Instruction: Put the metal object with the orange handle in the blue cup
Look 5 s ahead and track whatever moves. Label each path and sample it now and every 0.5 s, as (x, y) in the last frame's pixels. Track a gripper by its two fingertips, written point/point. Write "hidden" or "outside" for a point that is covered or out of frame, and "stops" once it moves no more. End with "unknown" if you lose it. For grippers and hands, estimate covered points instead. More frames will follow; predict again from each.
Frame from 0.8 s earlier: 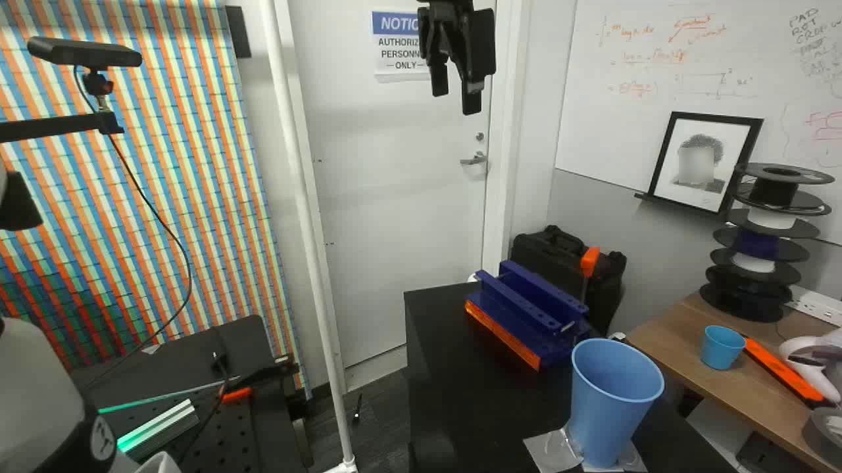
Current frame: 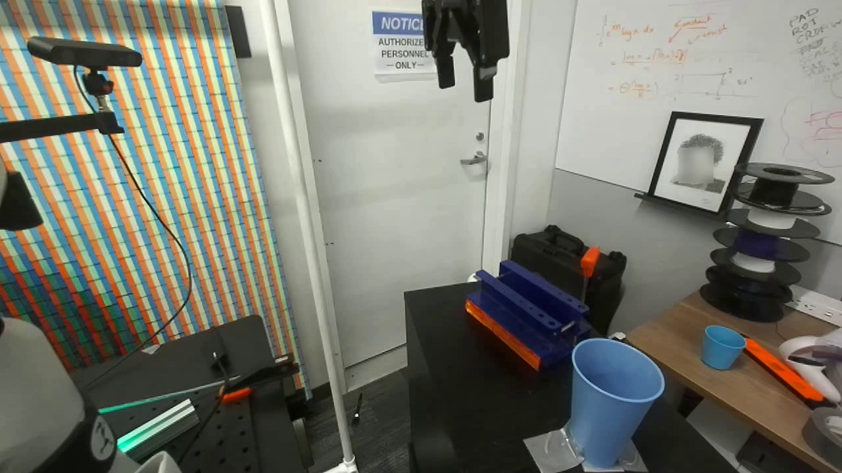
orange-handled metal hex key: (585, 285) (585, 285) (585, 285) (585, 285) (585, 285) (587, 286) (595, 269) (597, 204) (614, 190) (623, 241) (621, 292)
gripper: (485, 100)/(450, 89) (570, 114)/(518, 105) (604, 213)/(552, 193) (628, 255)/(572, 234) (622, 278)/(573, 258) (602, 277)/(584, 269) (611, 262)/(599, 258) (622, 179)/(609, 177) (627, 150)/(613, 149) (661, 225)/(647, 222) (639, 283)/(627, 277)

